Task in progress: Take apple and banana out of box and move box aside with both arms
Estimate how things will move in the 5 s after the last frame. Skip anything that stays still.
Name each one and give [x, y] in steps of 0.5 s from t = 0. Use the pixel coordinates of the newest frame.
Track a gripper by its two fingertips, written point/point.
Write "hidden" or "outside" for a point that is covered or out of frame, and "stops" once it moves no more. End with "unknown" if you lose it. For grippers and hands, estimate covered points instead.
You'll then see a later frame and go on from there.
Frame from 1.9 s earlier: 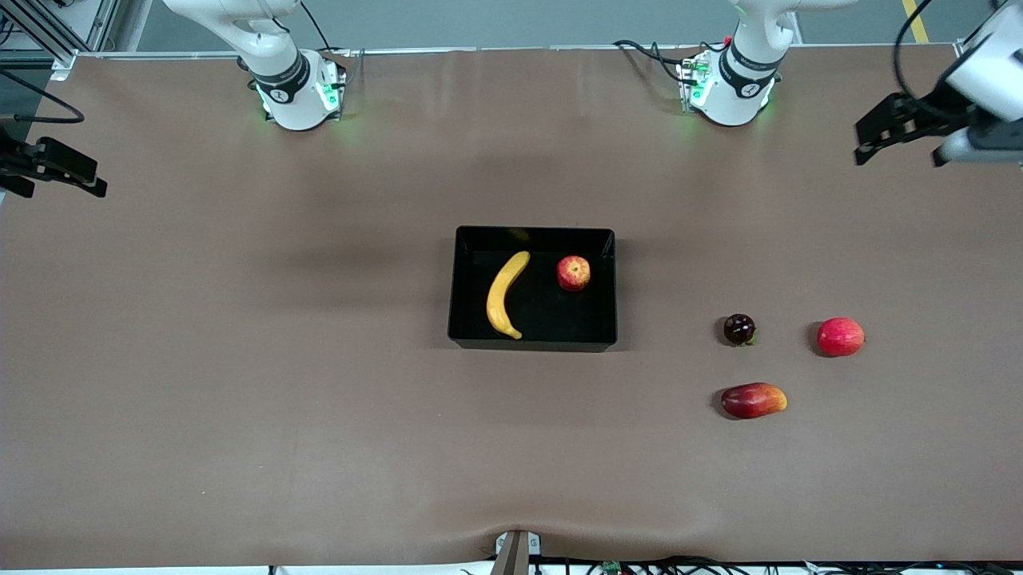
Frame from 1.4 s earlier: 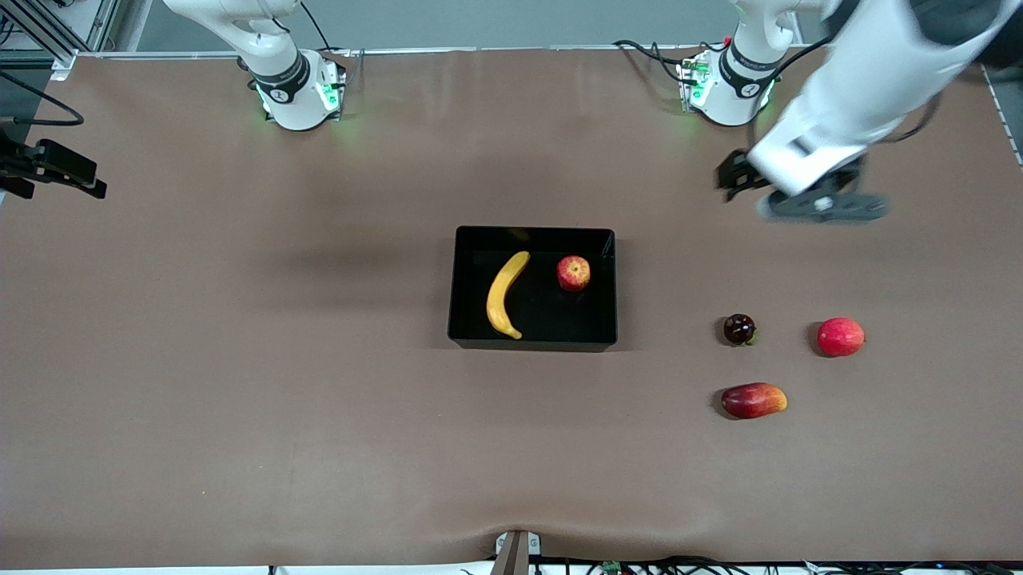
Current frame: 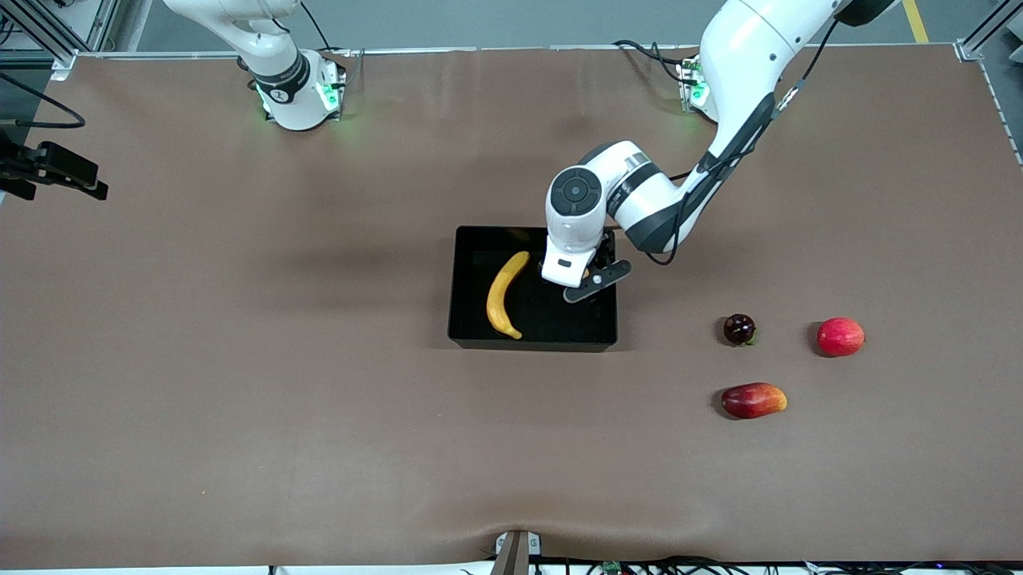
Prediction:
red-yellow apple: hidden hidden hidden [598, 281] hidden [775, 311] [808, 313] [845, 316] [832, 334] [801, 346] [790, 353]
robot's left gripper: [555, 277]/[593, 258] [552, 282]/[589, 263] [557, 290]/[585, 275] [578, 295]/[610, 278] [659, 310]/[697, 295] [746, 327]/[787, 316] [816, 324]/[859, 317] [842, 319]/[884, 315] [821, 335]/[860, 332] [782, 348]/[815, 347] [774, 355]/[807, 355]
robot's right gripper: [39, 195]/[105, 194] [40, 195]/[105, 194] [39, 195]/[105, 194] [39, 197]/[105, 196] [39, 198]/[105, 197] [39, 198]/[105, 197] [40, 198]/[105, 197] [40, 198]/[105, 197] [57, 207]/[119, 205] stops

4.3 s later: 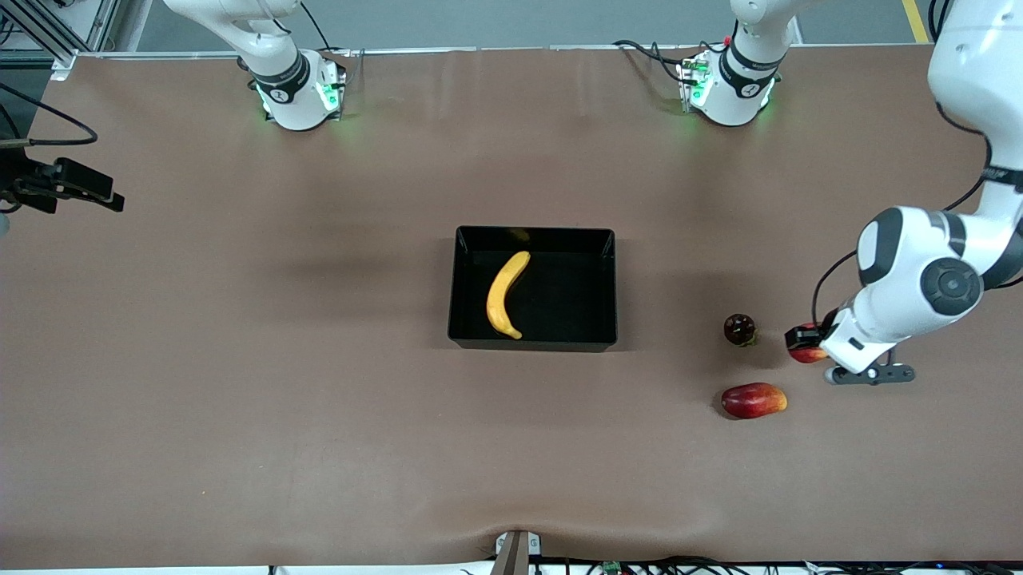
red-yellow apple: [807, 343] [787, 351] [796, 356] stops
yellow banana: [505, 295] [505, 295] [505, 295] [505, 295] [505, 295] [505, 295] [505, 295] [505, 294] [505, 289] [514, 289] [526, 303]
robot's left gripper: [794, 346]/[829, 344] [774, 353]/[805, 353] [782, 358]/[814, 358] [771, 360]/[819, 360] [675, 316]/[727, 316] [540, 264]/[588, 261] [498, 284]/[541, 276] [490, 295]/[529, 286] [487, 295]/[520, 288] [497, 299]/[517, 296] [504, 313]/[525, 312]
robot's right gripper: [60, 208]/[122, 206] [62, 208]/[123, 206] [66, 209]/[127, 205] [67, 210]/[128, 206] [72, 214]/[133, 211] [70, 215]/[131, 212] [70, 215]/[130, 213] [70, 215]/[131, 213] [73, 218]/[133, 215] [91, 227]/[149, 223] [129, 250]/[184, 246]

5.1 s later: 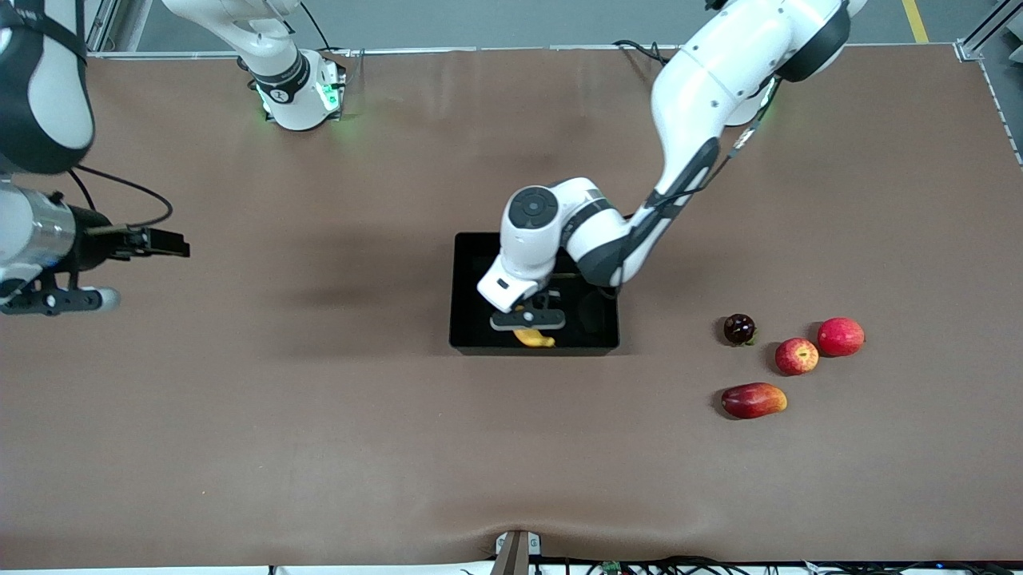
yellow banana: [527, 305] [561, 310] [666, 331] [761, 352] [848, 372] [862, 395] [852, 403] [843, 406] stops
black rectangular box: [535, 294] [535, 300] [535, 300] [535, 300] [535, 300] [535, 300] [493, 306] [436, 314] [370, 318] [261, 301] [225, 292]
robot's left gripper: [509, 317]/[530, 316] [541, 317]/[566, 318] [638, 334]/[665, 337] [731, 356]/[759, 362] [835, 369]/[862, 380] [835, 391]/[860, 405] [822, 402]/[844, 415] [814, 398]/[835, 410] [806, 397]/[847, 419] [829, 397]/[876, 416] [827, 373]/[879, 382]
robot's right gripper: [133, 254]/[187, 250] [169, 260]/[221, 252] [239, 264]/[287, 258] [326, 285]/[374, 283] [423, 290]/[467, 292] [438, 302]/[471, 304] [465, 299]/[467, 300] [415, 305]/[417, 306] [284, 301]/[286, 301] [171, 295]/[173, 295] [148, 289]/[150, 289]

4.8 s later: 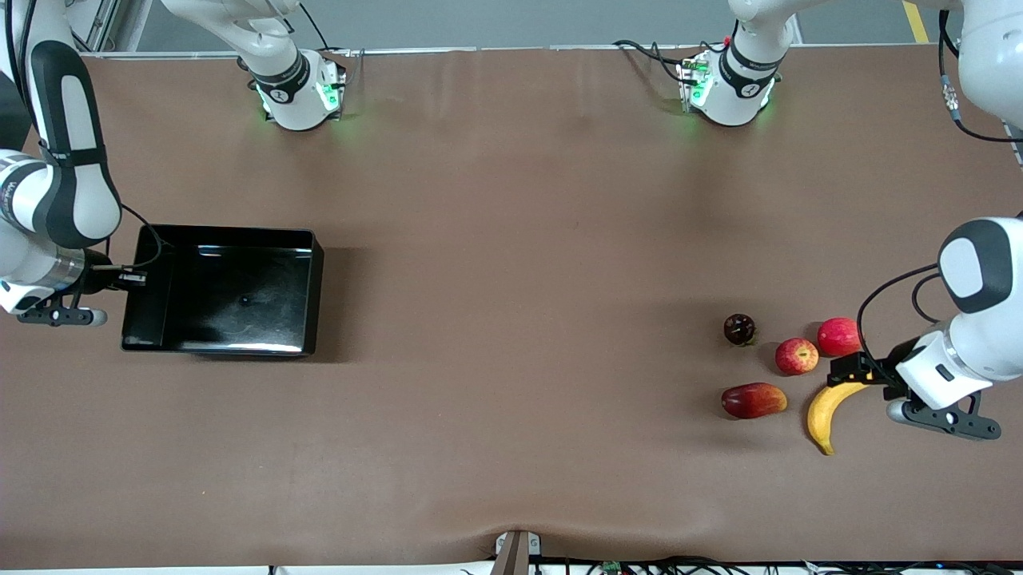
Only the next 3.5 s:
robot's left gripper: [832, 383]/[884, 396] [820, 350]/[875, 356] [860, 294]/[926, 298] [879, 252]/[952, 255] [876, 204]/[950, 204] [857, 176]/[930, 175] [861, 175]/[931, 173] [868, 182]/[939, 181]
robot's right gripper: [151, 289]/[153, 290] [162, 292]/[164, 292] [160, 298]/[176, 297] [135, 295]/[174, 284] [115, 305]/[162, 279] [90, 305]/[147, 268] [60, 225]/[125, 209] [62, 176]/[125, 169]

